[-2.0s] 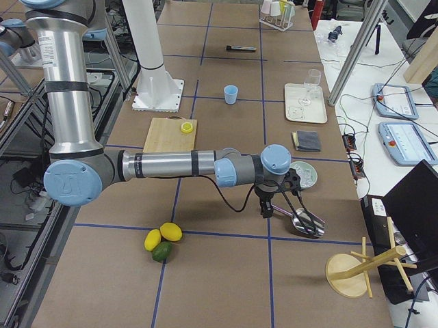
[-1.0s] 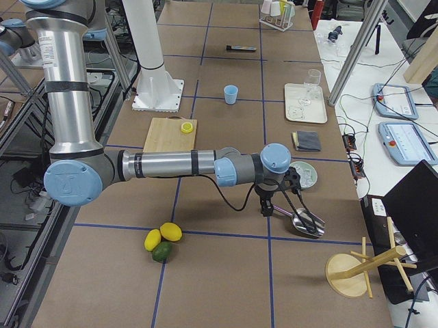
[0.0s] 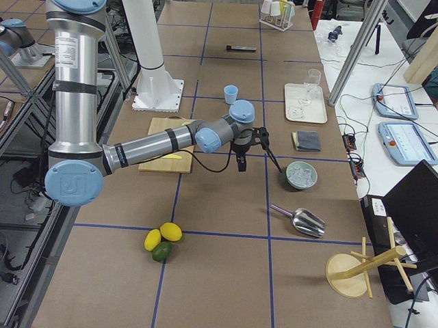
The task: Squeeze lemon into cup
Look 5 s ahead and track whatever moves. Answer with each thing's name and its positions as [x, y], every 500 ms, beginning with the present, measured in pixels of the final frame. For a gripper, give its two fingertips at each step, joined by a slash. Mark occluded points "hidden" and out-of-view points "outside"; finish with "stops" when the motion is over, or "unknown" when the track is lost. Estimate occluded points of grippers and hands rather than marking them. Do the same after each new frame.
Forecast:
robot's right gripper: [238, 152]/[240, 169] [214, 128]/[214, 142] [197, 115]/[197, 129] [193, 116]/[191, 129] [192, 120]/[190, 133] [191, 121]/[190, 134] [189, 122]/[187, 134] [188, 123]/[186, 135] [188, 125]/[186, 133] [187, 125]/[186, 131] [187, 123]/[186, 129]

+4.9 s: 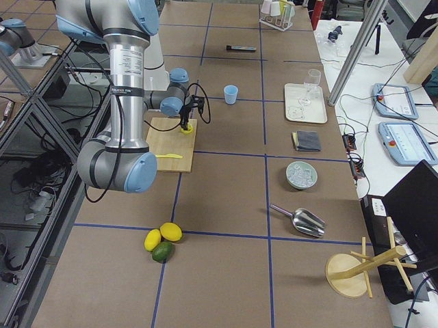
yellow lemon slice: [189, 126] [195, 118] [201, 110] [209, 102] [221, 93] [234, 84] hidden hidden hidden hidden hidden
robot's left gripper: outside outside outside outside outside outside outside outside outside [253, 2]/[249, 6] [249, 21]/[247, 26]
robot's right gripper: [187, 124]/[186, 130] [187, 121]/[187, 126] [194, 116]/[193, 122] [206, 100]/[205, 106] [223, 87]/[222, 93] [234, 81]/[232, 87] [233, 83]/[231, 89] [231, 84]/[229, 91] [231, 82]/[228, 91] [232, 84]/[228, 97] [233, 106]/[232, 119]

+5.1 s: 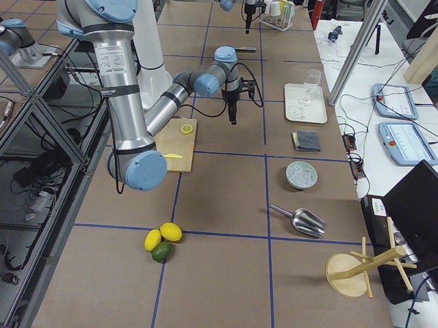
metal muddler with black tip: [241, 49] [241, 49] [241, 49] [242, 47] [244, 41] [245, 41] [244, 50] [245, 53] [245, 57] [244, 62] [242, 68]
robot's left gripper: [248, 26]/[246, 32] [247, 39]/[246, 46] [246, 45]/[245, 50] [246, 48]/[246, 50] [249, 40]/[249, 42] [249, 43]/[248, 45] [249, 51]/[248, 52] [254, 51]/[252, 52] [252, 53]/[250, 55] [250, 60]/[248, 62] [248, 67]/[247, 69]
robot's right gripper: [234, 110]/[234, 124] [235, 115]/[235, 129] [235, 116]/[235, 129] [235, 115]/[235, 128] [236, 115]/[236, 128] [238, 116]/[238, 129] [240, 123]/[240, 136] [241, 127]/[241, 140] stops

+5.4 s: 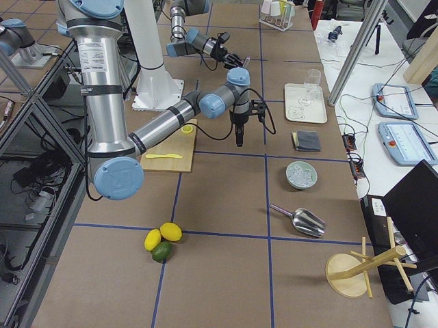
metal muddler with black tip: [241, 72] [238, 77] [236, 78] [237, 70] [239, 61] [244, 55] [255, 50] [255, 47] [250, 44] [246, 42] [245, 43]
robot's left gripper: [246, 68]/[244, 71] [242, 71]/[240, 73] [239, 76]/[237, 79] [239, 77]/[237, 80] [239, 66]/[237, 68] [250, 47]/[248, 50] [261, 46]/[259, 49] [263, 43]/[261, 46] [258, 36]/[257, 39] [250, 41]/[250, 43] [249, 42]/[249, 44]

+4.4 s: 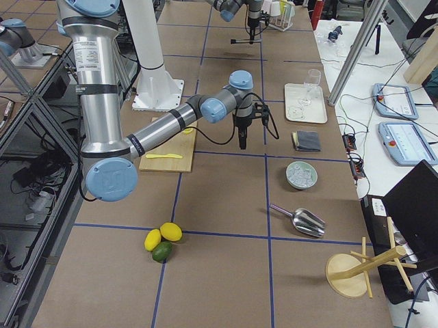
metal muddler with black tip: [246, 42] [245, 43] [243, 45] [241, 48] stops
robot's left gripper: [251, 40]/[250, 43] [249, 42]/[249, 44] [248, 44]/[248, 47] [246, 48]/[245, 50] [245, 48]/[245, 50] [245, 48]/[245, 50] [245, 48]/[245, 51] [245, 47]/[245, 51] [253, 32]/[252, 39] [257, 5]/[254, 11] outside
robot's right gripper: [243, 133]/[243, 149] [243, 133]/[243, 149] [243, 133]/[243, 148] [243, 133]/[243, 148] [243, 133]/[243, 148] [243, 133]/[243, 149] [243, 133]/[243, 149] [243, 133]/[243, 149] [245, 136]/[246, 152] [252, 161]/[255, 181] [250, 190]/[254, 212]

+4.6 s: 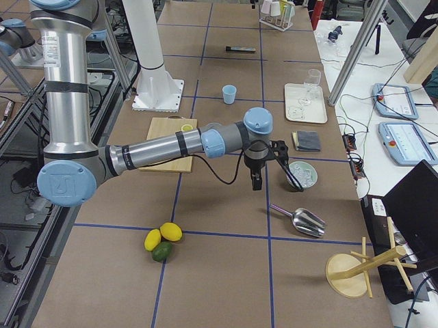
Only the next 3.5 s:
robot's left gripper: [256, 2]/[253, 8] outside stops
robot's right gripper: [252, 167]/[255, 187] [250, 192]/[254, 214] stops

